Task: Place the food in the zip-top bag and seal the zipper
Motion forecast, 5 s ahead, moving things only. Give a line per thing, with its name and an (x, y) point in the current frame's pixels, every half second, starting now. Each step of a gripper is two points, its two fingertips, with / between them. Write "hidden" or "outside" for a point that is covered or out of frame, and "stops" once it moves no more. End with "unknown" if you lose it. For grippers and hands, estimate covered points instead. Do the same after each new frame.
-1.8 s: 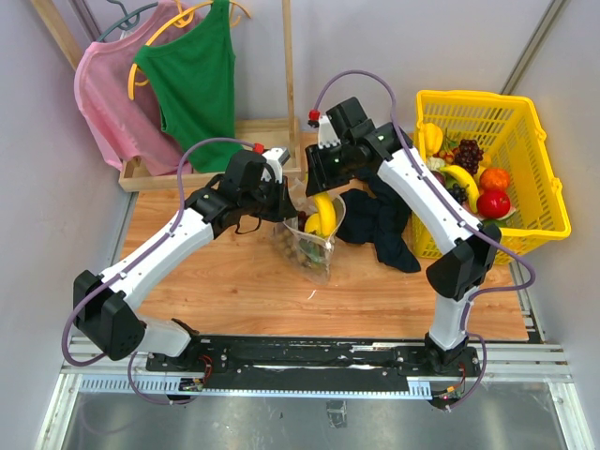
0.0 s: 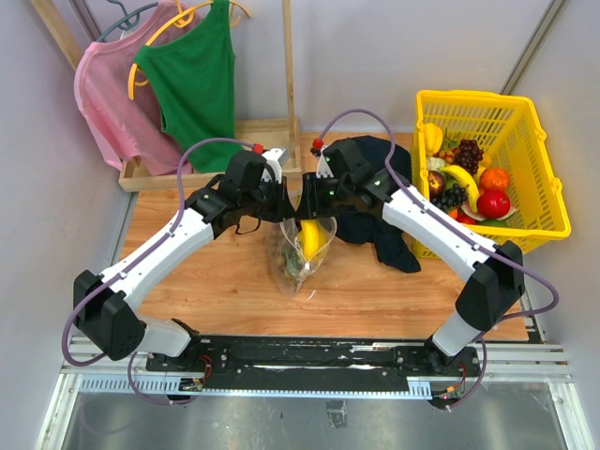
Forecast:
clear zip-top bag: (302, 244) (302, 242) (303, 240) (306, 238) (312, 234) (313, 232) (310, 232) (304, 232) (295, 233) stops
yellow banana: (309, 235) (309, 236) (308, 237) (310, 242) (313, 247) (313, 248) (313, 246) (311, 242) (306, 242) (303, 247) (303, 248)
yellow lemon: (315, 241) (315, 240) (314, 238) (318, 238) (324, 238) (326, 238) (325, 237) (316, 236) (303, 238) (306, 242) (306, 244)
dark purple grape bunch: (300, 226) (300, 224) (300, 222) (305, 221) (312, 219) (313, 219) (309, 220) (300, 220) (290, 220) stops
brown longan bunch with green leaves: (291, 262) (291, 260) (292, 258) (301, 260) (318, 263) (320, 263) (316, 262) (301, 258) (280, 252) stops
robot's left gripper: (295, 213)/(295, 213) (293, 211)/(293, 211) (293, 211)/(293, 211) (293, 212)/(293, 212) (287, 217)/(287, 217) (290, 219)/(291, 219) (282, 219)/(282, 219) (281, 210)/(281, 210) stops
robot's right gripper: (297, 217)/(306, 216) (291, 216)/(314, 211) (318, 215)/(339, 209) (332, 223)/(332, 223) (329, 207)/(329, 207) (336, 208)/(337, 208) (329, 209)/(329, 209) (340, 195)/(358, 188) (427, 167)/(464, 166) (472, 180)/(510, 191) (480, 186)/(512, 201)

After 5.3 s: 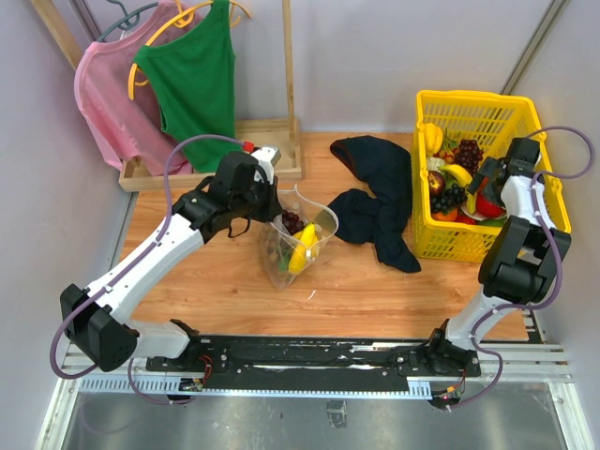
clear zip-top bag: (296, 235) (296, 235) (297, 236) (298, 238) (298, 239) (299, 240) (299, 241) (299, 241) (298, 242) (297, 243) (310, 235)
yellow banana: (303, 248) (303, 248) (303, 250) (305, 252) (308, 254) (308, 255) (309, 256) (309, 257) (309, 257) (308, 258) (317, 252)
red apple: (491, 203) (488, 204) (485, 193) (451, 185) (394, 192) (359, 206) (324, 221) (306, 227) (305, 228) (303, 229) (303, 218)
yellow lemon: (306, 244) (306, 244) (306, 245) (307, 248) (307, 250) (307, 253) (307, 255) (307, 256) (307, 257) (306, 258) (326, 244)
dark purple grape bunch: (292, 223) (292, 223) (294, 224) (296, 226) (298, 228) hidden hidden hidden hidden hidden (322, 220)
brown longan bunch with green leaves: (280, 256) (280, 256) (280, 257) (280, 259) (280, 260) (280, 261) (280, 262) (280, 262) (280, 263) (279, 264) (316, 263)
robot's left gripper: (282, 209)/(282, 209) (282, 210)/(282, 210) (284, 210)/(284, 210) (288, 211)/(288, 211) (292, 212)/(292, 212) (295, 213)/(295, 213) (296, 214)/(296, 214) (295, 214)/(295, 214) (293, 215)/(293, 215) (292, 217)/(292, 217) (285, 219)/(285, 219)
robot's right gripper: (475, 193)/(505, 209) (479, 190)/(500, 201) (477, 177)/(499, 187) (439, 161)/(463, 167) (356, 181)/(378, 178) (303, 193)/(323, 189) (288, 202)/(312, 199) (290, 202)/(320, 196) (321, 224)/(353, 216) (329, 240)/(344, 236) (332, 222)/(332, 222)

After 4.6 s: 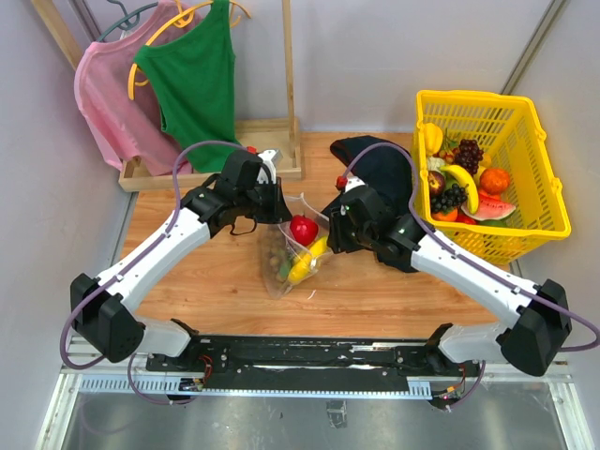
clear zip-top bag: (296, 244) (315, 232) (308, 233) (309, 232) (309, 232) (310, 231) (308, 230) (307, 230) (310, 233) (313, 236) (314, 237)
yellow banana: (307, 259) (320, 250) (312, 252) (315, 252) (318, 250) (322, 248) (321, 245) (321, 246) (323, 248) (325, 251) (326, 252)
red apple: (303, 230) (304, 214) (290, 227) (290, 229) (292, 228) (294, 229) (293, 229) (293, 229) (293, 231) stops
yellow lemon: (306, 259) (333, 240) (321, 235) (323, 236) (325, 234) (326, 232) (325, 230) (323, 230) (324, 233) (326, 236) (327, 237)
dark purple grape bunch: hidden (322, 220) (306, 220) (307, 220) (309, 219) (310, 219) (308, 219) (307, 219) (307, 221) (309, 224) hidden
brown longan bunch with green leaves: (278, 264) (329, 263) (315, 259) (320, 260) (322, 261) (321, 260) (317, 257) (316, 258) (316, 262) stops
robot's left gripper: (292, 217)/(292, 217) (283, 221)/(283, 221) (279, 228)/(283, 227) (266, 210)/(279, 209) (276, 205)/(276, 205) (273, 208)/(274, 208) (273, 207)/(274, 207) (274, 208)/(274, 207) (269, 204)/(279, 204) (287, 187)/(303, 214) (329, 214)/(326, 250)
robot's right gripper: (329, 242)/(340, 239) (329, 212)/(329, 212) (324, 213)/(324, 213) (323, 208)/(323, 208) (316, 214)/(329, 201) (330, 253)/(349, 225) (325, 254)/(337, 232) (325, 244)/(328, 238) (331, 236)/(332, 236) (334, 238)/(334, 238) (331, 242)/(331, 242)

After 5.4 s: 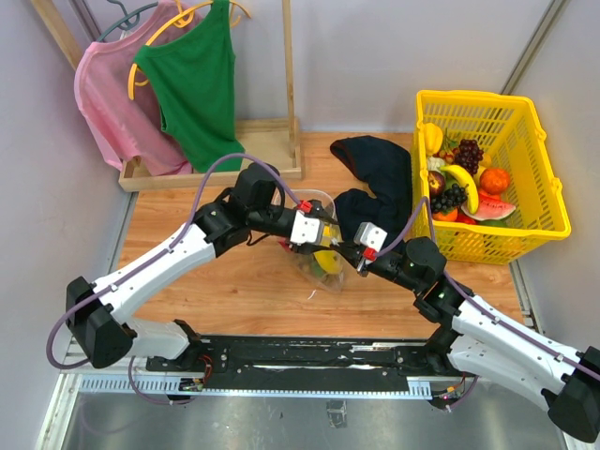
red apple: (294, 237) (294, 239) (291, 244) (289, 247) (291, 249) stops
robot's left gripper: (338, 226)/(333, 250) (337, 246)/(336, 249) (330, 243)/(330, 244) (330, 248)/(330, 249) (326, 247)/(325, 248) (321, 240)/(321, 241) (321, 242)/(320, 243) (323, 246)/(323, 247) (323, 242)/(323, 246) stops
robot's right gripper: (330, 244)/(330, 244) (329, 246)/(330, 246) (331, 245)/(331, 244) (318, 252)/(325, 234) (321, 241)/(321, 241) stops

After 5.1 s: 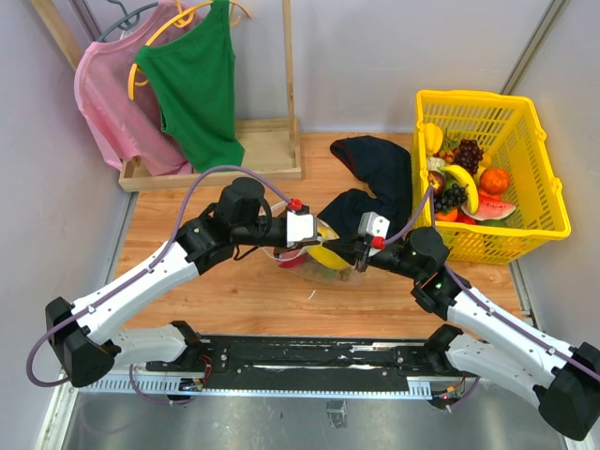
yellow banana: (326, 255) (323, 257) (322, 262) (322, 262) (322, 262) (321, 262) stops
brown longan bunch with green leaves: (327, 269) (325, 270) (323, 276) (323, 277) (323, 277) (322, 276) stops
robot's right gripper: (323, 242)/(323, 242) (323, 245)/(324, 242) (321, 242)/(323, 236) (318, 246)/(319, 240) (318, 245)/(318, 245) (318, 246)/(318, 246) (321, 249)/(321, 247) (314, 249)/(316, 240) (316, 246)/(316, 245) (319, 246)/(319, 246) (313, 255)/(317, 236)

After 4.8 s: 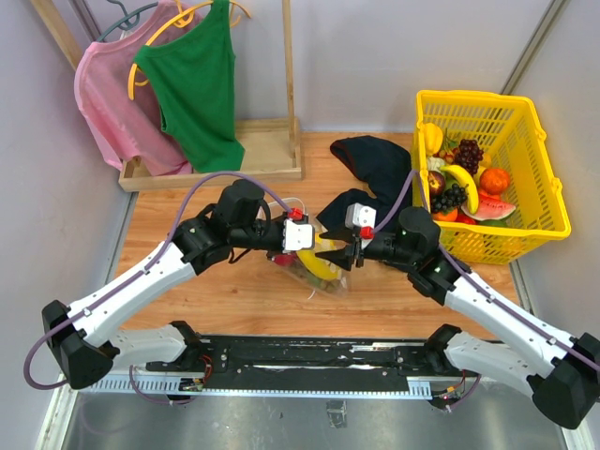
clear zip-top bag: (307, 248) (308, 248) (311, 246) (312, 246) (312, 247) (313, 254) (312, 254) (311, 254) (313, 256) (316, 256) (314, 266)
yellow banana: (317, 262) (320, 262) (325, 255) (327, 251) (326, 249) (324, 258) (326, 255) (330, 249) (334, 246) (338, 247) (337, 264)
red apple: (284, 250) (287, 251) (289, 252) (292, 254) (290, 256) (289, 251) (290, 255) (292, 262) (294, 265) (296, 264) (292, 264)
brown longan bunch with green leaves: (318, 278) (321, 276) (326, 269) (328, 266) (328, 265) (325, 274) (328, 271) (332, 268) (337, 265) (338, 267) (332, 282)
robot's left gripper: (312, 243)/(312, 246) (317, 243)/(317, 246) (318, 239)/(318, 242) (313, 235)/(313, 238) (310, 230)/(311, 233) (317, 235)/(317, 237) (318, 236)/(318, 238) (315, 231)/(315, 234) (307, 233)/(308, 236) (301, 241)/(302, 243) (306, 243)/(306, 246)
robot's right gripper: (315, 253)/(318, 237) (310, 247)/(311, 244) (317, 241)/(317, 241) (326, 234)/(326, 233) (335, 228)/(335, 227) (318, 246)/(323, 221) (319, 237)/(320, 232) (333, 227)/(333, 226) (345, 219)/(345, 219) (352, 221)/(352, 220) (325, 240)/(332, 217)

